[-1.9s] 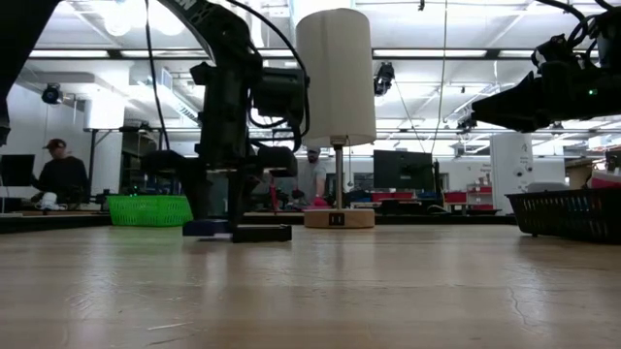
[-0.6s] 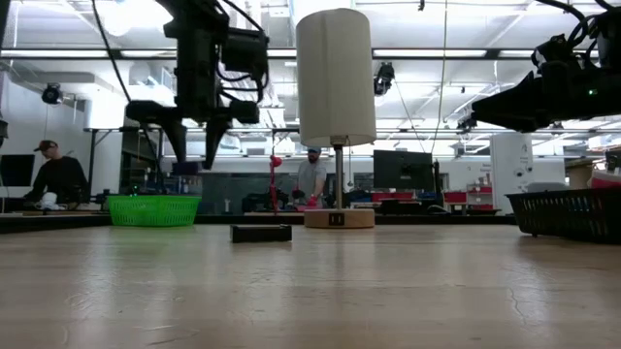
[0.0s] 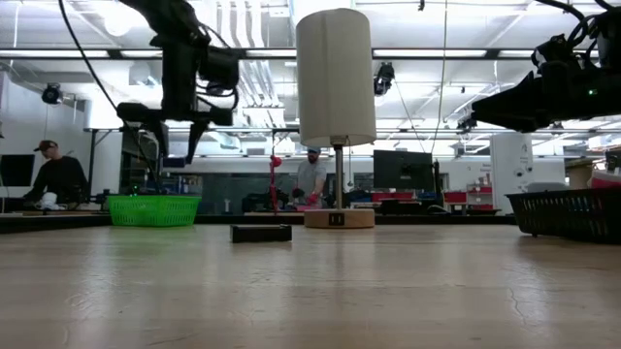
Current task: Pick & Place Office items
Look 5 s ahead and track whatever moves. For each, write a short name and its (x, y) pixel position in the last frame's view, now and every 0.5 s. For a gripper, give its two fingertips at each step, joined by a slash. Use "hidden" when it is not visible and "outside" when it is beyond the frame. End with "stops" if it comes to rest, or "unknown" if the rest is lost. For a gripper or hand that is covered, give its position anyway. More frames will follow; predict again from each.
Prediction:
small purple stapler: (174, 163) (159, 169) (153, 178) (151, 189) (148, 194) hidden hidden hidden hidden hidden hidden
robot's left gripper: (167, 163)/(187, 164) (149, 167)/(167, 168) (142, 178)/(160, 180) (136, 193)/(154, 197) (135, 193)/(158, 198) (147, 194)/(170, 196) (181, 171)/(202, 170) (233, 154)/(245, 151) (268, 151)/(271, 144) (268, 166)/(272, 156) (276, 200)/(278, 195)

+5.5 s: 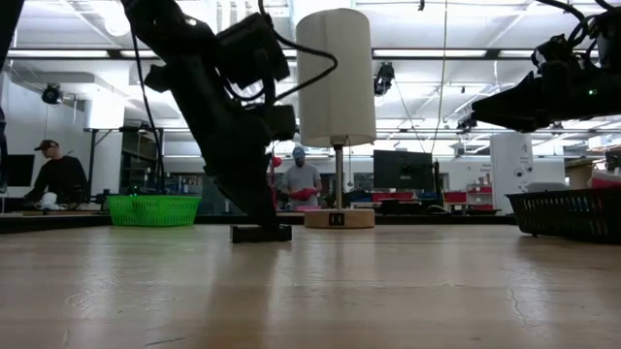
black stapler: (261, 234) (261, 234) (261, 234) (263, 228) (266, 218) (269, 208) (250, 173) (204, 149) (171, 155) (162, 168) (168, 192)
robot's left gripper: (269, 226)/(274, 226) (266, 234)/(272, 235) (265, 236)/(271, 237) (267, 235)/(270, 236) (267, 235)/(271, 235) (275, 212)/(280, 210) (253, 177)/(266, 172) (202, 156)/(219, 152) (167, 159)/(184, 158) (157, 170)/(174, 171) (160, 192)/(176, 194)

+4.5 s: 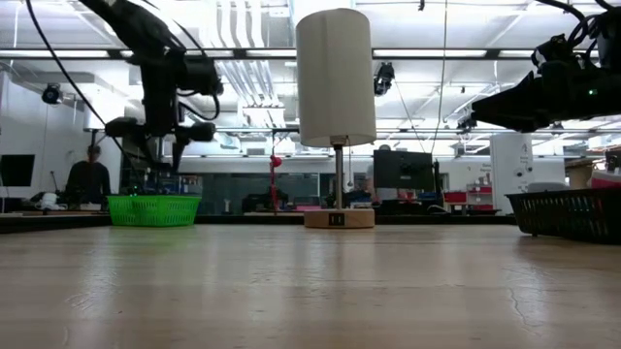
black stapler: (162, 168) (168, 192) hidden hidden hidden hidden hidden hidden hidden hidden hidden
robot's left gripper: (157, 170)/(174, 171) (160, 192)/(176, 194) (165, 194)/(181, 196) (160, 197)/(182, 199) (160, 197)/(182, 200) (168, 177)/(190, 177) (197, 157)/(216, 153) (250, 121)/(263, 114) (273, 57)/(275, 43) (233, 46)/(227, 33) (193, 51)/(183, 42)

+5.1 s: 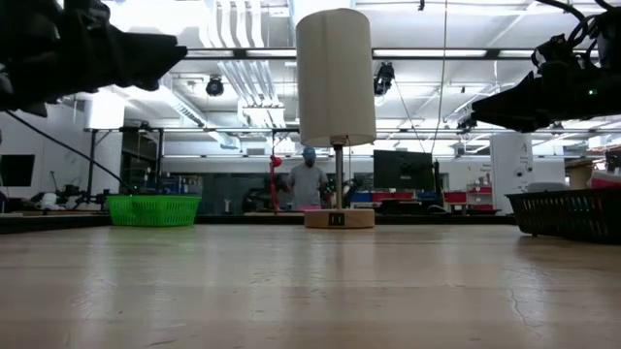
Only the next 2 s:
robot's left gripper: (190, 51)/(179, 41) (190, 68)/(184, 59) (170, 62)/(162, 49) (171, 72)/(164, 59) (173, 81)/(166, 69)

